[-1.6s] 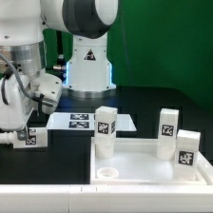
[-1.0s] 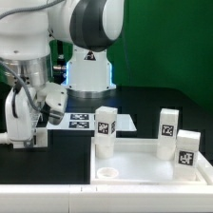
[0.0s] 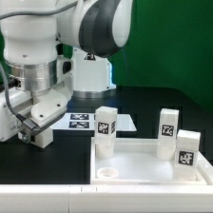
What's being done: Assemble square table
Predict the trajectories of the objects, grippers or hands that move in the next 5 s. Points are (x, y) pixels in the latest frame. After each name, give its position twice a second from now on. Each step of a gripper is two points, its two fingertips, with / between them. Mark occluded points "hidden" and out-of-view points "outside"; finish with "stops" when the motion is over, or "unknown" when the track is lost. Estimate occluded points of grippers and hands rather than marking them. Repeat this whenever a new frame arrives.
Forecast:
gripper: (39, 134)/(30, 140) (42, 135)/(31, 139) (41, 134)/(29, 138) (45, 130)/(22, 139) (41, 105)/(25, 122) (30, 101)/(37, 121) (32, 98)/(54, 112) (26, 103)/(60, 107) (15, 107)/(49, 105) (11, 112)/(44, 107) (7, 106)/(43, 106)

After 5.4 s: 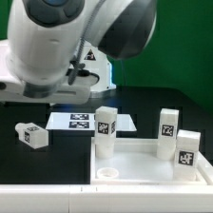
white table leg: (33, 135) (33, 135) (33, 135) (33, 135) (33, 135) (31, 135) (29, 134) (36, 97) (42, 92) (51, 79) (72, 67)
gripper: (9, 105)/(44, 106) (16, 112)/(51, 110) (13, 121)/(47, 120) (15, 125)/(49, 126) (13, 128)/(47, 129) (21, 128)/(36, 128) (20, 125)/(34, 126) (25, 94)/(40, 95) (30, 75)/(47, 76) (30, 71)/(49, 72) (75, 61)/(96, 63)

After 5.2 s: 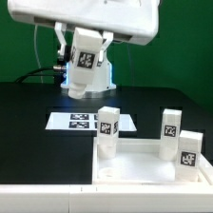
white table leg: (85, 63) (77, 84) (91, 96) (106, 108) (119, 118) (113, 127) (111, 139) (116, 148) (116, 151) stops
gripper: (69, 60)/(89, 64) (64, 84)/(84, 87) (83, 99)/(103, 101) (67, 108)/(87, 109) (109, 117)/(129, 117) (95, 125)/(115, 126) (100, 139)/(120, 140) (103, 148)/(122, 148) (100, 148)/(125, 148) (90, 147)/(135, 149) (96, 142)/(142, 139)

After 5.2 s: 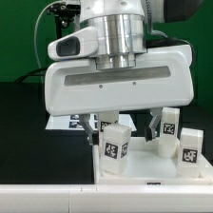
gripper: (99, 144)/(145, 140) (107, 145)/(132, 143) (107, 144)/(126, 145) (121, 145)/(132, 149) (108, 140)/(142, 145) (98, 138)/(143, 137) (96, 145)/(137, 140) (107, 141)/(127, 142) (116, 143)/(129, 148) (105, 142)/(134, 149) (98, 144)/(144, 146)

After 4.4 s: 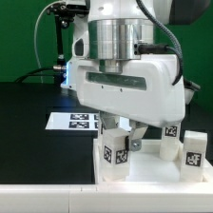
gripper: (112, 142)/(131, 149) (99, 144)/(145, 146) (96, 145)/(139, 143) (107, 144)/(130, 145) (108, 143)/(125, 147) (109, 141)/(116, 146) (94, 140)/(129, 147) (88, 143)/(135, 146) (94, 143)/(130, 144) (106, 143)/(127, 146) (110, 142)/(120, 147)

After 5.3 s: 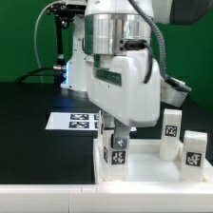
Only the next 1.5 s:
gripper: (111, 141)/(118, 147) (118, 142)/(113, 147) (114, 140)/(122, 151) (108, 140)/(134, 151)

